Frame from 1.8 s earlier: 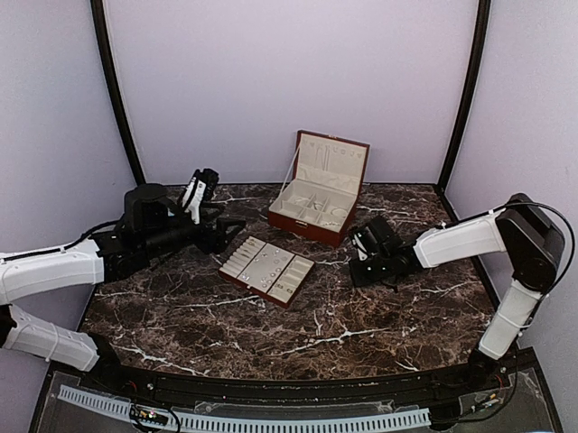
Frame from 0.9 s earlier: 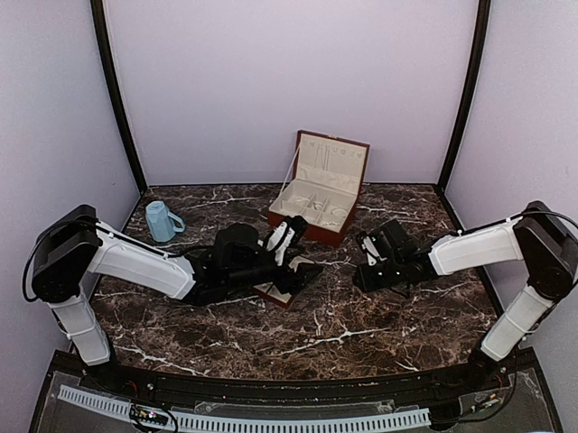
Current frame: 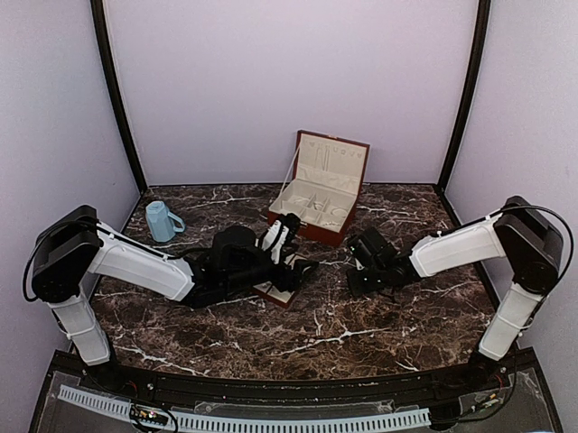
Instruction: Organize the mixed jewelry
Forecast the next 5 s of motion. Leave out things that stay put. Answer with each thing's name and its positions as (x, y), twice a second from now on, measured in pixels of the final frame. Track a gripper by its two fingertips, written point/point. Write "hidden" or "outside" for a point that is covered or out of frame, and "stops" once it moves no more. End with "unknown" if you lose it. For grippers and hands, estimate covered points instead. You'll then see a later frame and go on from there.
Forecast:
thin gold chain: (353, 290) (353, 290) (355, 288) (355, 283) (350, 280) (350, 280) (350, 280) (348, 280) (347, 281) (341, 281) (328, 265)
robot's left gripper: (298, 247)/(317, 264) (296, 248)/(315, 265) (301, 252)/(320, 270) (314, 253)/(332, 271) (324, 257)/(341, 275) (330, 259)/(346, 277) (332, 261)/(347, 278) (335, 263)/(347, 275) (343, 268)/(346, 272) (341, 268)/(342, 269) (332, 245)/(333, 246)
robot's right gripper: (354, 282)/(357, 282) (356, 273)/(356, 273) (359, 267)/(359, 267) (359, 262)/(359, 262) (351, 260)/(351, 260) (350, 261)/(350, 261) (349, 262)/(349, 262) (348, 263)/(348, 263) (348, 266)/(348, 266) (348, 267)/(349, 267) (345, 260)/(356, 257)

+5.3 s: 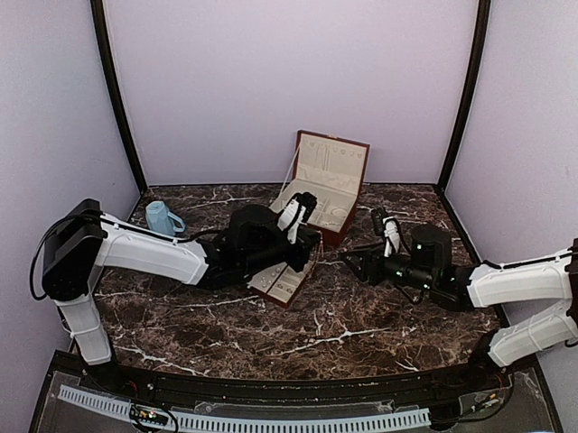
thin gold chain: (320, 255) (312, 255) (310, 255) (308, 254) (308, 253) (312, 252) (326, 248) (346, 248) (358, 252) stops
robot's left gripper: (320, 235)/(321, 235) (310, 234)/(311, 234) (310, 233)/(311, 234) (309, 230)/(310, 230) (310, 231)/(311, 232) (310, 232)/(311, 233) (296, 239)/(315, 251) (289, 253)/(315, 277) (292, 258)/(313, 287) (286, 259)/(306, 288) (274, 253)/(296, 279)
robot's right gripper: (341, 256)/(352, 251) (317, 244)/(324, 240) (311, 247)/(317, 244) (308, 244)/(313, 242) (306, 242)/(310, 240) (311, 238)/(311, 238) (329, 222)/(329, 222) (358, 226)/(358, 226) (364, 227)/(364, 227) stops

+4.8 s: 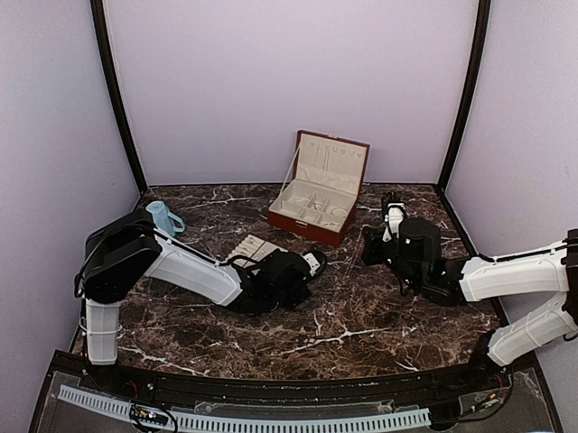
red-brown jewelry box with hinged lid: (320, 190) (320, 190) (320, 190) (320, 190) (320, 190) (320, 190) (321, 191) (333, 199) (343, 227) (343, 252) (343, 257)
flat cream-lined jewelry tray: (265, 269) (253, 263) (242, 258) (244, 257) (244, 257) (244, 257) (244, 257) (244, 257) (240, 258) (237, 264) (235, 265)
thin gold chain: (356, 252) (358, 252) (360, 252) (369, 250) (378, 253) (381, 256) (381, 257) (388, 253) (389, 241) (376, 228) (375, 222)
robot's left gripper: (280, 256)/(301, 284) (261, 248)/(284, 273) (264, 248)/(288, 273) (314, 214)/(339, 237) (333, 218)/(355, 233) (335, 222)/(353, 234) (342, 227)/(346, 230) (346, 246)/(348, 247) (345, 278)/(346, 279) (340, 307)/(341, 308) (338, 304)/(358, 315)
robot's right gripper: (364, 228)/(364, 228) (365, 228)/(365, 228) (367, 229)/(367, 229) (376, 228)/(376, 228) (387, 228)/(387, 228) (388, 232)/(388, 232) (389, 232)/(389, 232) (398, 229)/(399, 229) (398, 213)/(398, 213) (383, 195)/(383, 195) (380, 195)/(380, 195)

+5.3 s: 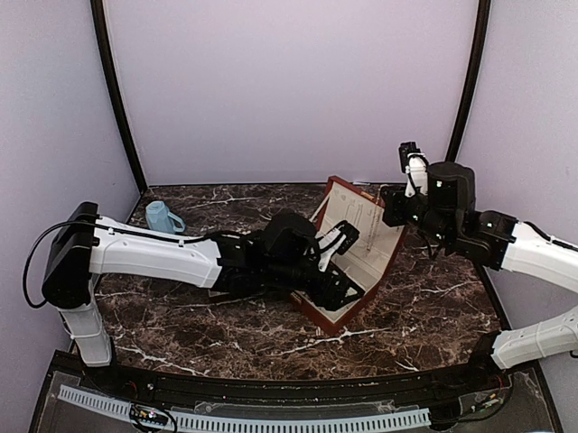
thin gold chain: (374, 219) (380, 213) (383, 211) (384, 210) (382, 212) (381, 215) (378, 218) (373, 222) (368, 226) (365, 230) (367, 233)
robot's left gripper: (342, 275)/(361, 292) (341, 244)/(351, 279) (357, 221)/(364, 252) (363, 236)/(367, 264) (362, 238)/(366, 261) (360, 244)/(362, 257) (359, 253)/(359, 253) (358, 253)/(358, 254) stops
robot's right gripper: (382, 189)/(382, 189) (388, 182)/(388, 182) (389, 181)/(389, 181) (393, 177)/(393, 177) (393, 180)/(393, 180) (393, 181)/(393, 181) (385, 186)/(385, 186) (378, 186)/(378, 186) (370, 206)/(370, 206) (370, 210)/(370, 210) (381, 218)/(381, 218)

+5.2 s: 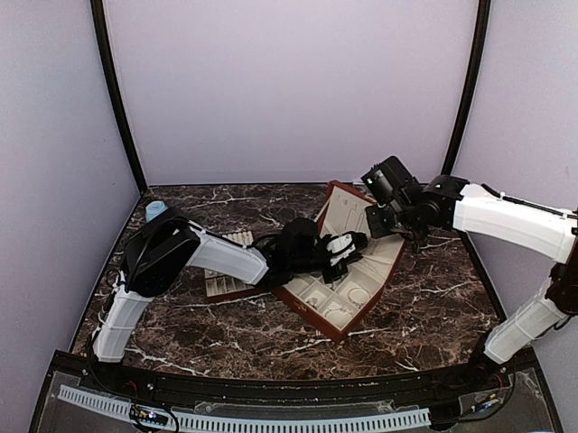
robot's left gripper: (361, 258)/(361, 258) (363, 260)/(363, 261) (363, 260)/(363, 261) (363, 261)/(363, 262) (363, 261)/(363, 262) (363, 260)/(363, 261) (363, 259)/(364, 260) (364, 252)/(368, 261) (350, 237)/(359, 259) (315, 218)/(334, 239) (297, 223)/(319, 233)
robot's right gripper: (382, 217)/(382, 217) (384, 215)/(384, 215) (386, 213)/(386, 213) (387, 215)/(387, 215) (385, 215)/(389, 215) (380, 214)/(388, 213) (369, 198)/(381, 198) (376, 192)/(389, 192) (380, 190)/(397, 191) (380, 208)/(407, 206) (377, 215)/(407, 209)

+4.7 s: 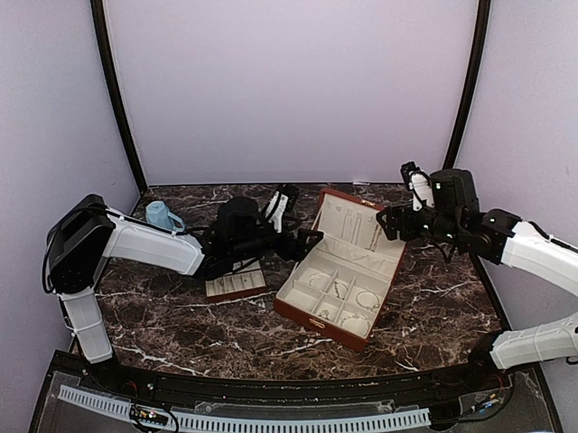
red-brown jewelry box with hinged lid: (344, 270) (344, 270) (344, 270) (344, 270) (341, 270) (340, 260) (341, 248) (339, 242) stops
thin gold chain: (375, 237) (375, 237) (375, 237) (375, 237) (371, 237) (373, 231) (374, 221) (371, 214) stops
robot's left gripper: (302, 223)/(322, 236) (294, 225)/(316, 235) (286, 230)/(309, 239) (277, 230)/(301, 239) (231, 228)/(256, 232) (212, 236)/(239, 239) (192, 242)/(220, 241) (183, 240)/(210, 238) (182, 239)/(209, 238) (192, 223)/(218, 223) (211, 216)/(236, 218)
robot's right gripper: (377, 217)/(406, 211) (379, 216)/(410, 209) (383, 222)/(415, 213) (379, 224)/(404, 213) (376, 222)/(393, 212) (380, 222)/(390, 215) (386, 205)/(397, 199) (378, 200)/(390, 193) (370, 192)/(391, 180) (377, 184)/(405, 172) (386, 176)/(418, 169)

